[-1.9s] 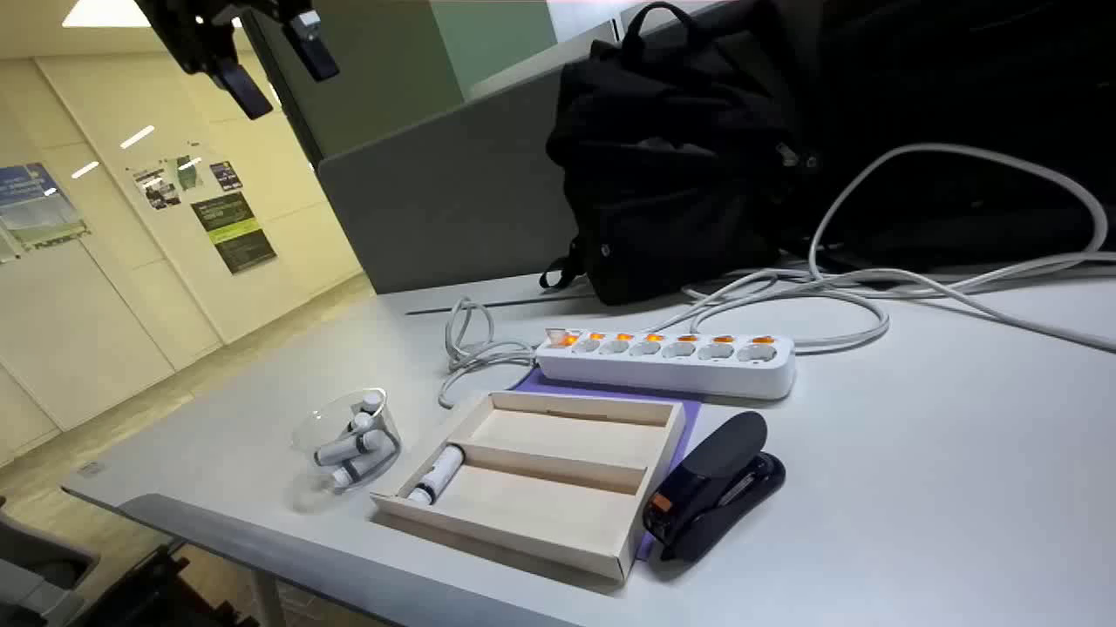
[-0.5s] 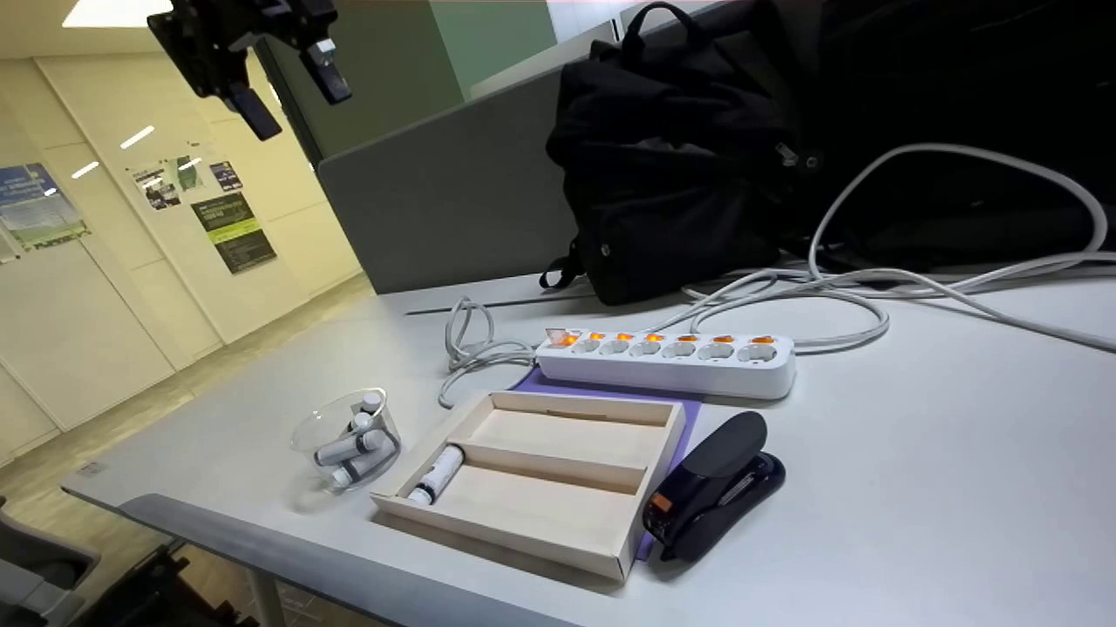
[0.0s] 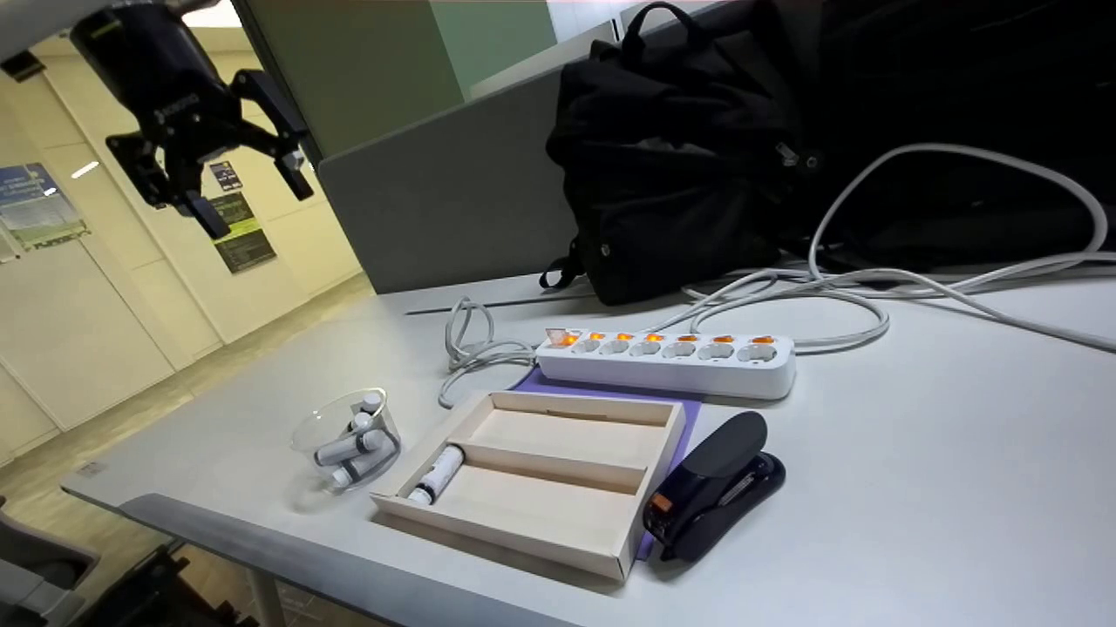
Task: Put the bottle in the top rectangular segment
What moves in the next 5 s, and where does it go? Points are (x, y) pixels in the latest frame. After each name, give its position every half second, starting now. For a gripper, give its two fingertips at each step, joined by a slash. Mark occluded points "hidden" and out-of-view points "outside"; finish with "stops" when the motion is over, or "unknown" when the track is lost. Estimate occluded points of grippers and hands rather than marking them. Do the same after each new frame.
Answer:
small white bottle with dark band: (349, 446) (349, 446) (349, 446) (349, 446) (349, 446) (349, 445) (351, 443) (351, 438) (351, 432) (351, 426) (351, 418)
gripper: (304, 201)/(225, 236) (316, 244)/(236, 281) (318, 257)/(236, 296) (348, 316)/(281, 364) (343, 386)/(311, 412) (360, 409)/(323, 440) (367, 417)/(344, 438) (378, 401)/(327, 445) (376, 407)/(329, 448) (369, 426)/(336, 452) (367, 419)/(332, 443)

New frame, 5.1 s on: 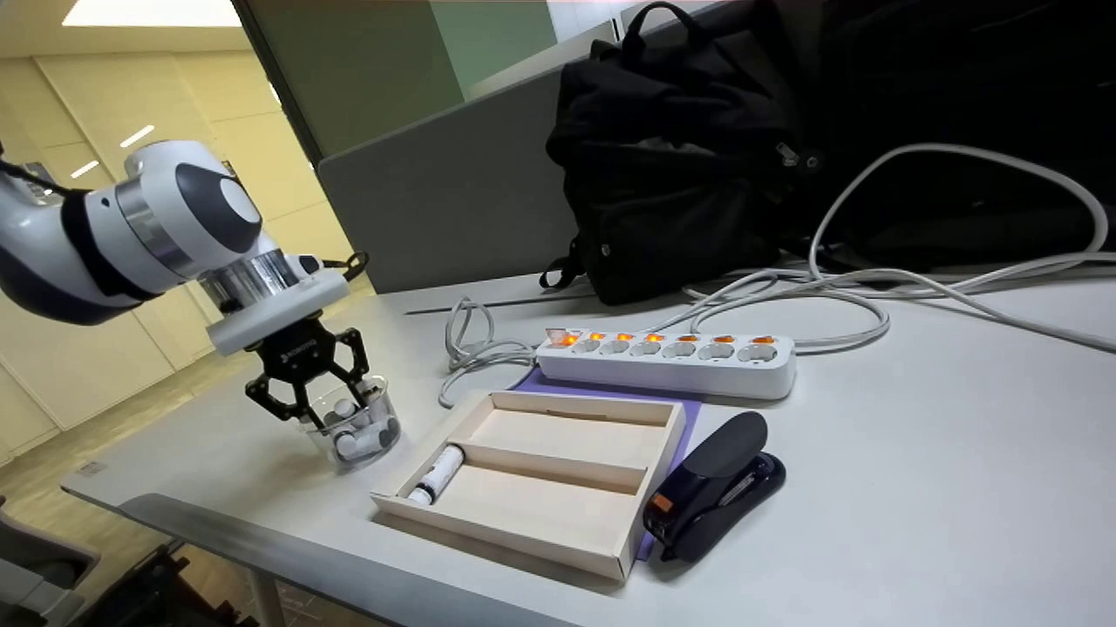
small white bottle with dark band: (351, 416) (354, 417) (356, 414) (357, 410) (355, 409) (347, 398) (338, 366) (373, 368) (408, 370) (443, 373) (475, 375)
gripper: (363, 409)/(328, 432) (361, 365)/(323, 385) (371, 373)/(311, 398) (357, 394)/(329, 406) (363, 405)/(330, 419) (360, 410)/(342, 417) (341, 360)/(322, 366) (341, 286)/(320, 292) (396, 306)/(375, 315) (446, 367)/(428, 378) (487, 365)/(469, 378)

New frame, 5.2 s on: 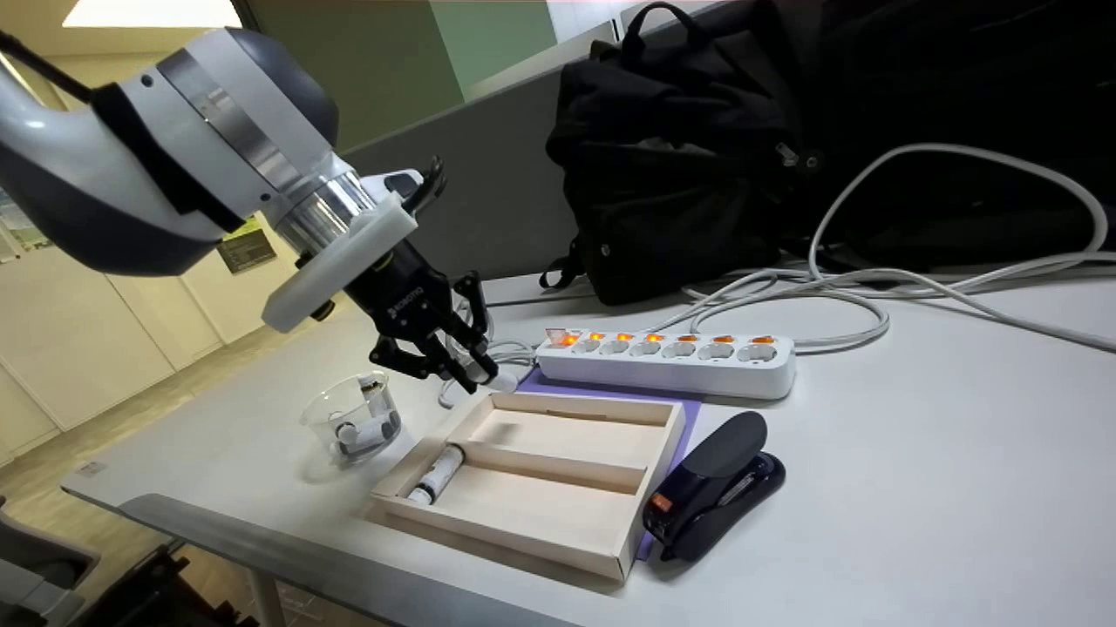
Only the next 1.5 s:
small white bottle with dark band: (488, 376) (511, 388) (534, 394) (563, 419)
gripper: (493, 374)/(475, 387) (512, 386)/(495, 400) (535, 391)/(519, 406) (550, 408)/(520, 435)

